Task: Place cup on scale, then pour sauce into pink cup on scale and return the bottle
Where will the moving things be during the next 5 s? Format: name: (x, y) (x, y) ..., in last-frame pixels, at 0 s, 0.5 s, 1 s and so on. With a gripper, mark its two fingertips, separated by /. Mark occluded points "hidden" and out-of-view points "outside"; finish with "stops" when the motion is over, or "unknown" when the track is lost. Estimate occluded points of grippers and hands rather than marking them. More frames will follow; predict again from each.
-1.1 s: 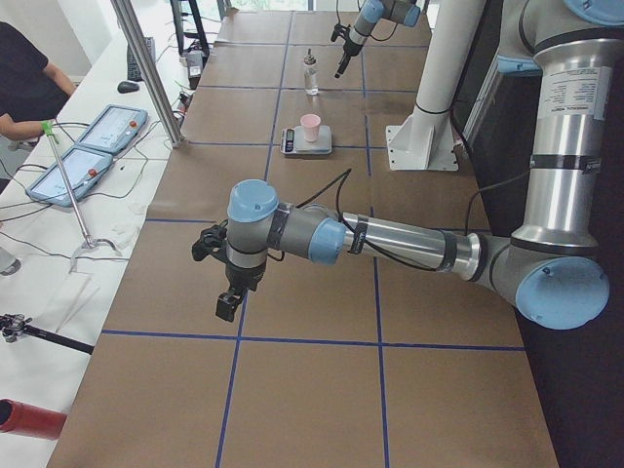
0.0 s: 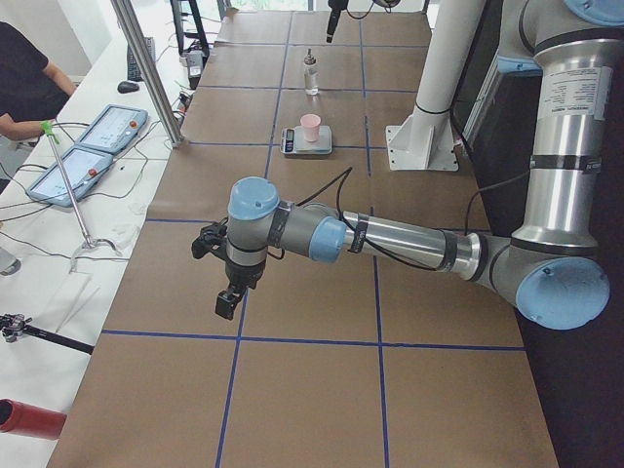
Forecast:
robot's left gripper: (229, 316)/(251, 289) (229, 312)/(251, 285) (233, 314)/(255, 287) (246, 326)/(266, 298) (260, 338)/(277, 307) (279, 349)/(292, 316) (281, 341)/(294, 307) (278, 338)/(292, 305) (278, 338)/(290, 305) (278, 332)/(284, 298) (278, 331)/(283, 297)
robot's right gripper: (332, 44)/(336, 33) (306, 19)/(306, 7) (293, 4)/outside (295, 10)/(291, 3) (301, 15)/(298, 8) (305, 15)/(302, 8) (308, 11)/(307, 4) (310, 6)/(311, 0) stops

